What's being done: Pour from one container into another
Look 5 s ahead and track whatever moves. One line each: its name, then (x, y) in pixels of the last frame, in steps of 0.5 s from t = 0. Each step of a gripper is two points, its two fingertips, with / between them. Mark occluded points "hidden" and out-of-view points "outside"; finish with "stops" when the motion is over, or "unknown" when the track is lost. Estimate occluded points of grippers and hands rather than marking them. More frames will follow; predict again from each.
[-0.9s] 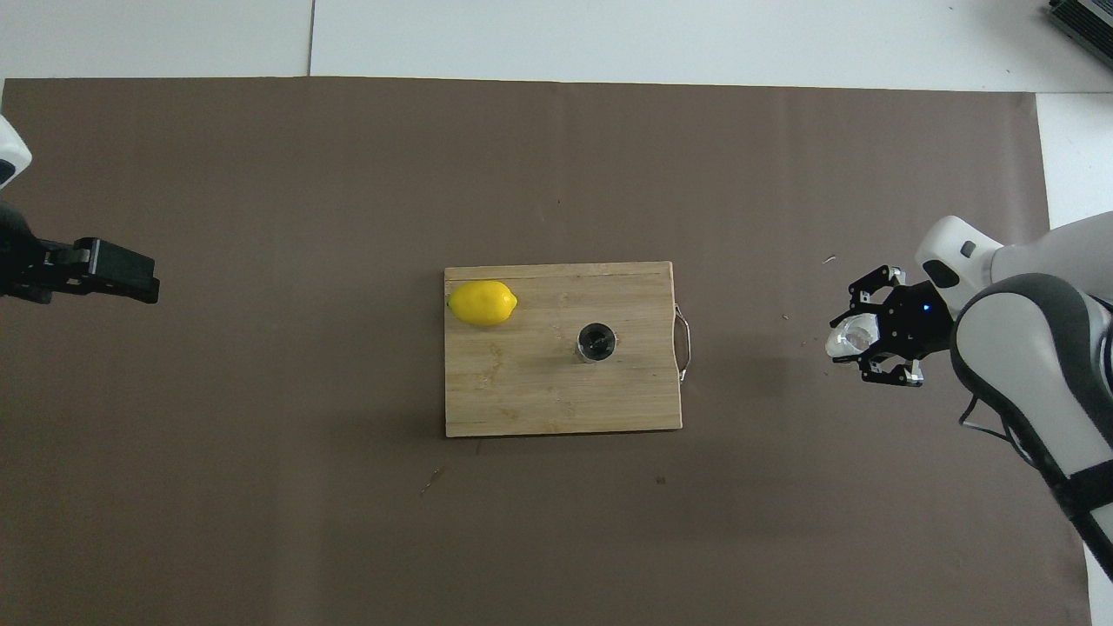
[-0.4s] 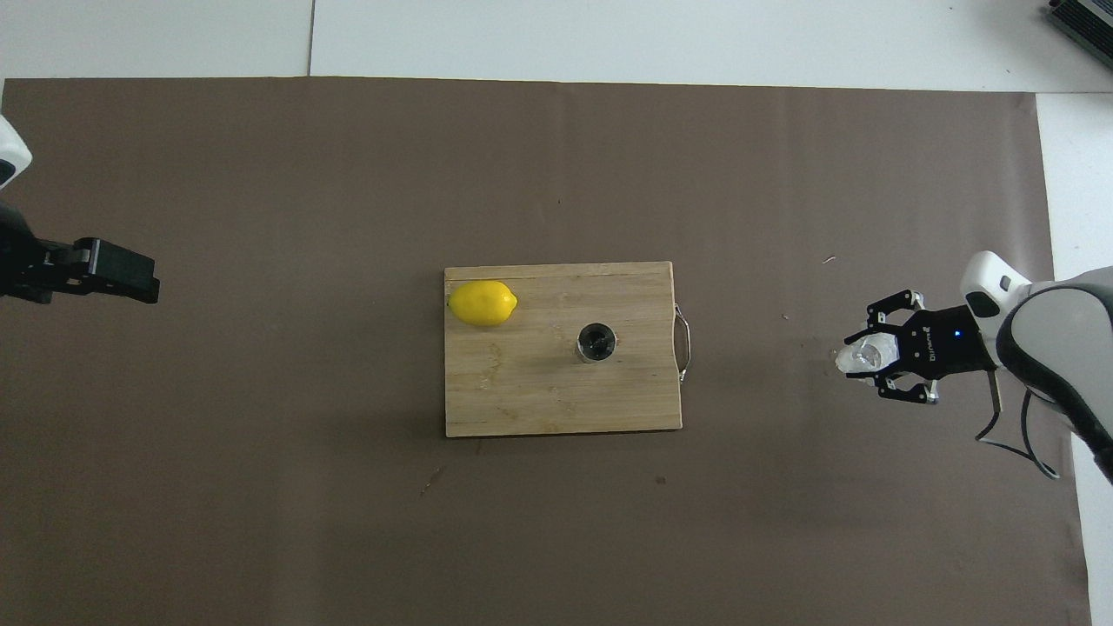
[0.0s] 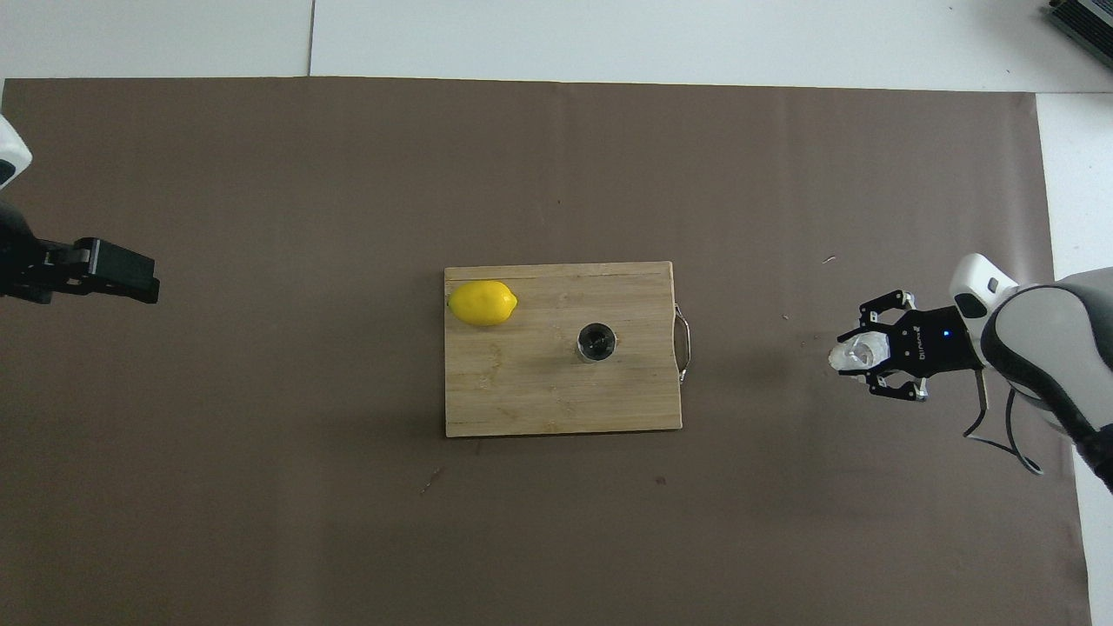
robot's right gripper: (838, 341)/(841, 371) (831, 342)/(836, 374) (840, 321)/(848, 382) (881, 295)/(882, 361) (985, 248)/(958, 320) (982, 259)/(923, 296) (929, 279)/(848, 276) (918, 297)/(833, 275) (930, 291)/(842, 268) stops

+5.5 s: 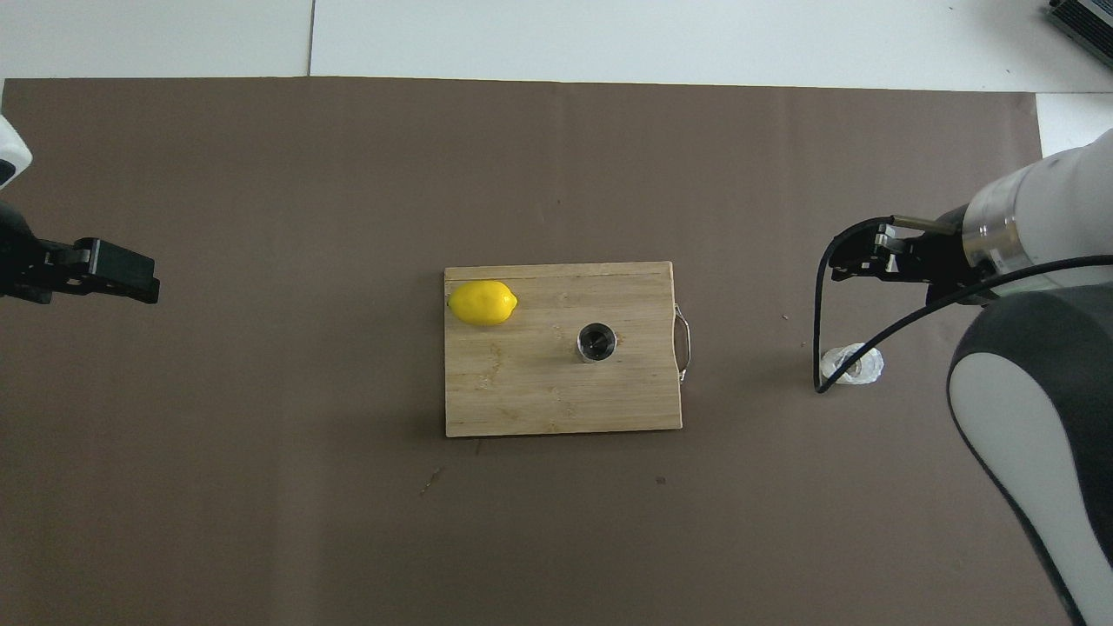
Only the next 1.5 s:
robot's right gripper: (928, 293)/(840, 270) (941, 286)/(853, 262) (983, 284)/(894, 257) (999, 305)/(905, 279)

